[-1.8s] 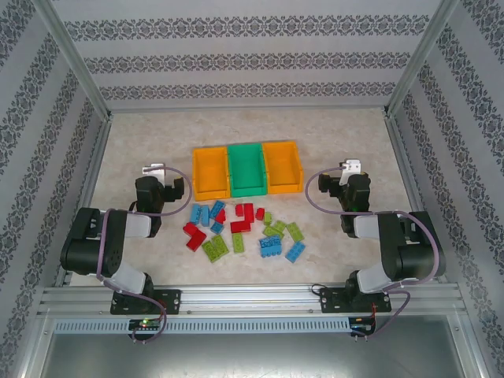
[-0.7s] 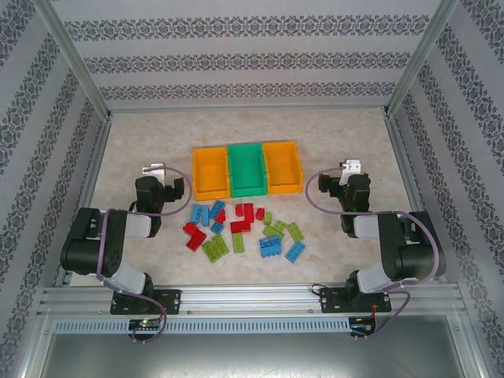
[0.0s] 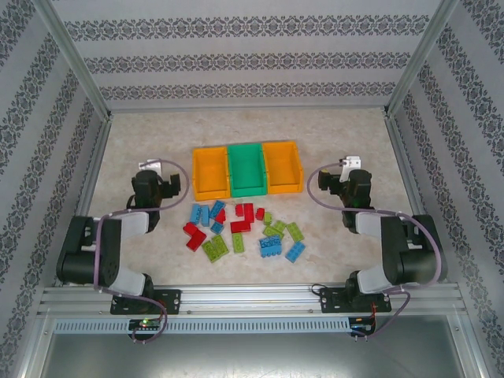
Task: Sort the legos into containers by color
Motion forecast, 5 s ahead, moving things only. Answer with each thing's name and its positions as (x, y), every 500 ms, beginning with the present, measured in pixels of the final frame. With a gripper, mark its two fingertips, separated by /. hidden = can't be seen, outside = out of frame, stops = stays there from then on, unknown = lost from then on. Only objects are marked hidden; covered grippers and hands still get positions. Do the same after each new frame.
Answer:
orange bin: (211, 172) (211, 172) (212, 174) (215, 174) (225, 166) stops
green bin: (247, 169) (247, 169) (248, 170) (251, 169) (261, 165) stops
orange bin: (283, 167) (283, 167) (284, 167) (287, 166) (297, 165) stops
long blue brick: (295, 251) (295, 251) (295, 251) (295, 251) (295, 251) (295, 251) (295, 251) (296, 252) (297, 253) (300, 252) (299, 224)
robot's left gripper: (145, 177)/(172, 175) (144, 174)/(170, 168) (160, 198)/(185, 193) (168, 201)/(195, 199) (206, 202)/(234, 212) (219, 204)/(245, 215) (222, 204)/(247, 218) (221, 207)/(245, 223) (217, 207)/(242, 223) (216, 207)/(241, 223) (211, 205)/(237, 218)
robot's right gripper: (325, 171)/(352, 171) (295, 157)/(314, 154) (292, 174)/(304, 174) (304, 170)/(307, 170) (304, 173)/(325, 175) (290, 219)/(313, 220) (292, 245)/(313, 252) (292, 249)/(311, 257) (291, 247)/(305, 253) (295, 249)/(303, 252) (300, 224)/(308, 227)

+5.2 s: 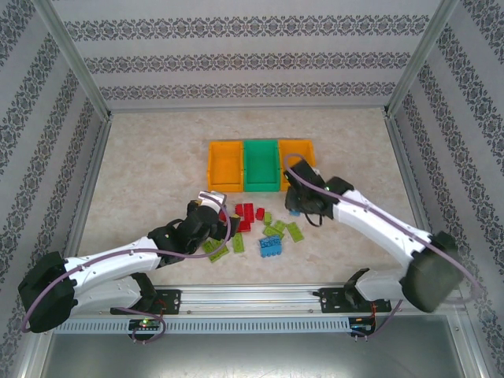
long blue brick: (296, 206) (270, 165) (261, 162) stops
robot's left gripper: (207, 205)/(234, 216) (207, 206)/(235, 215) (205, 207)/(233, 215) (194, 203)/(223, 209) (172, 207)/(200, 205) (177, 215)/(199, 213) (179, 218)/(198, 217) (178, 218)/(194, 216) (178, 215)/(198, 214) (184, 213)/(196, 213) (190, 202)/(195, 202)
robot's right gripper: (292, 202)/(301, 203) (262, 155)/(269, 155) (252, 158)/(272, 158) (267, 212)/(286, 202) (271, 231)/(291, 223) (270, 228)/(291, 223) (271, 228)/(292, 223) (271, 228)/(292, 223) (271, 227)/(293, 222) (275, 223)/(297, 219) (286, 220)/(308, 219)

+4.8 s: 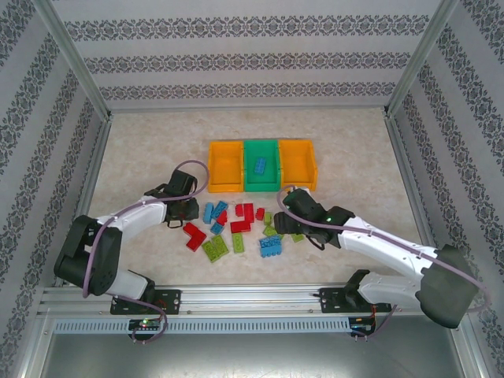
long blue brick: (271, 251) (271, 251) (271, 251) hidden hidden hidden hidden hidden (255, 165) hidden hidden
robot's left gripper: (187, 211)/(192, 211) (221, 172)/(226, 172) (257, 160)/(262, 161) (248, 155)/(266, 156) (231, 161)/(252, 163) (221, 164)/(244, 165) (209, 173)/(233, 175) (200, 188)/(224, 191) (197, 200)/(220, 202) stops
robot's right gripper: (281, 221)/(303, 218) (281, 229)/(303, 227) (271, 244)/(297, 242) (260, 252)/(288, 248) (261, 253)/(282, 250) (263, 251)/(281, 248) (266, 211)/(284, 209) (256, 166)/(273, 166) (252, 160)/(269, 160) (251, 159)/(272, 160) (250, 174)/(270, 167)

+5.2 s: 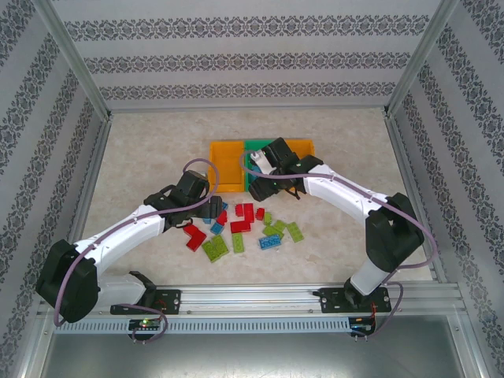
small lime green brick: (280, 226) (280, 226) (279, 226) (279, 224) hidden hidden hidden hidden hidden hidden (294, 174)
robot's right gripper: (255, 190)/(272, 179) (266, 224)/(280, 216) (263, 225)/(279, 220) (266, 218)/(275, 215) (278, 219)/(287, 216) (279, 222)/(295, 217) (282, 226)/(295, 222) (285, 215)/(293, 213) (293, 179)/(302, 179) (286, 171)/(304, 170) (275, 206)/(293, 204)

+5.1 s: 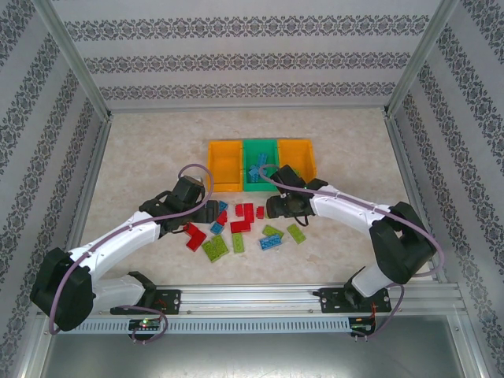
robot's right gripper: (273, 210)/(291, 209) (266, 210)/(283, 210) (272, 211)/(287, 211) (272, 214)/(288, 213) (273, 215)/(283, 214) (287, 196)/(294, 196) (294, 170)/(300, 170) (282, 173)/(301, 172) (263, 234)/(290, 227) (257, 245)/(284, 237) (261, 243)/(282, 237)

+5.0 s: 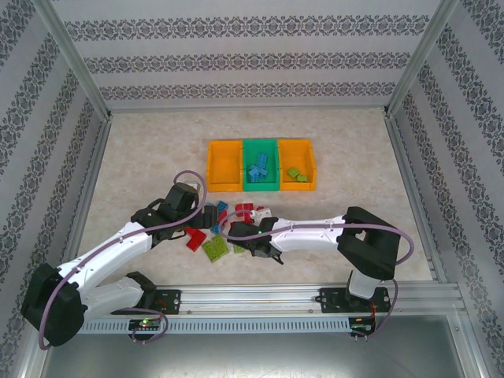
robot's left gripper: (187, 211)/(212, 213) (185, 211)/(211, 213) (185, 211)/(211, 212) (186, 214)/(211, 216) (191, 213)/(214, 215) (196, 213)/(215, 214) (195, 212)/(210, 213) (194, 209)/(207, 209) (192, 204)/(207, 204) (194, 211)/(209, 212) (199, 212)/(207, 213)
robot's right gripper: (261, 243)/(282, 237) (262, 240)/(279, 235) (262, 203)/(280, 200) (254, 154)/(270, 154) (251, 152)/(268, 153) (249, 155)/(272, 155) (260, 163)/(284, 163) (267, 172)/(291, 171) (269, 170)/(294, 169) (278, 171)/(304, 171) (286, 173)/(312, 174)

